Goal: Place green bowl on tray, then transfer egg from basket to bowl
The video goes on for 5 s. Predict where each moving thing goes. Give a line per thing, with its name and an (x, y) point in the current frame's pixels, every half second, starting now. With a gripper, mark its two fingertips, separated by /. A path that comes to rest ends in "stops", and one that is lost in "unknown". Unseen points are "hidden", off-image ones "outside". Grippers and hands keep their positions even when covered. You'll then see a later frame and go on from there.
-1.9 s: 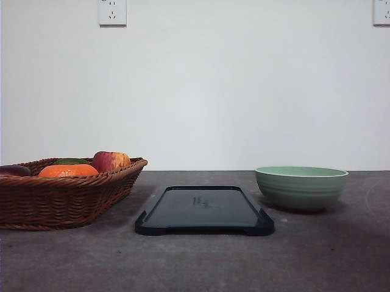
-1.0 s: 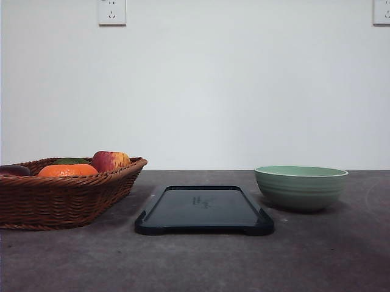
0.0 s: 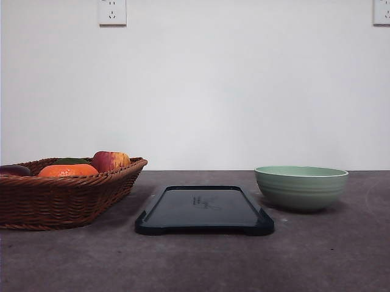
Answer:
green bowl: (302, 189) (302, 189) (302, 189) (302, 189) (302, 189) (301, 176) (299, 160) (232, 135) (204, 163) (202, 177) (203, 184)
robot's left gripper: outside (10, 29)/(11, 29) (2, 34)/(24, 22) stops
robot's right gripper: outside (354, 44)/(355, 44) (345, 44)/(362, 50) (347, 88)/(366, 93) (333, 142)/(350, 146) (335, 177)/(338, 177) (335, 161)/(335, 161) (256, 118)/(256, 118) (228, 156)/(228, 156) (228, 177)/(236, 178) (216, 128)/(228, 131)

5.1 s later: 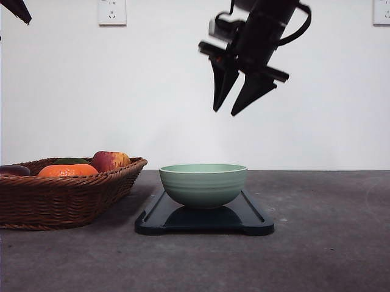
brown egg: hidden hidden hidden hidden hidden hidden hidden hidden hidden (83, 123) (140, 142)
robot's left gripper: (2, 33)/(24, 21) (2, 33)/(24, 21) (3, 33)/(25, 21) (42, 49)/(63, 38) (63, 116)/(86, 113) (54, 169)/(79, 168) (55, 195)/(80, 194) (58, 195)/(73, 195) (58, 193)/(72, 193) (89, 118)/(102, 116) (173, 98)/(184, 93)
robot's right gripper: (212, 114)/(224, 117) (247, 113)/(260, 117) (308, 100)/(322, 104) (321, 96)/(335, 101) stops

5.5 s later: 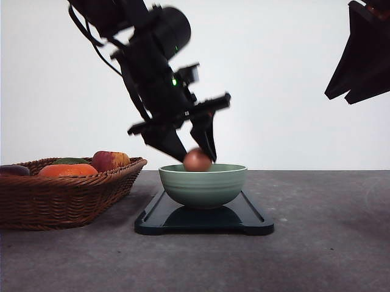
robot's left gripper: (203, 164)/(216, 161) (210, 192)/(223, 191) (207, 187)/(230, 183) (202, 138)/(225, 133) (124, 107)/(146, 101) (17, 104)/(44, 96) outside/(12, 119) (0, 122)/(0, 122) outside outside outside
robot's right gripper: (320, 94)/(334, 99) (320, 94)/(334, 99) (320, 94)/(334, 99) (320, 94)/(334, 99) (320, 94)/(334, 99) (320, 94)/(334, 99) (321, 95)/(334, 99) (324, 92)/(324, 92) stops

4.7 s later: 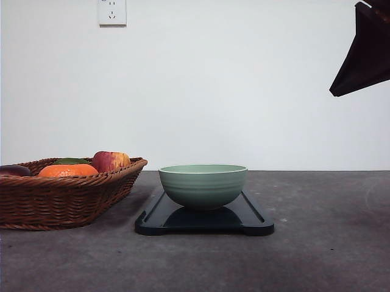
robot's right gripper: (323, 91)/(323, 91) (322, 90)/(323, 90) (354, 60)/(355, 60) outside outside stops

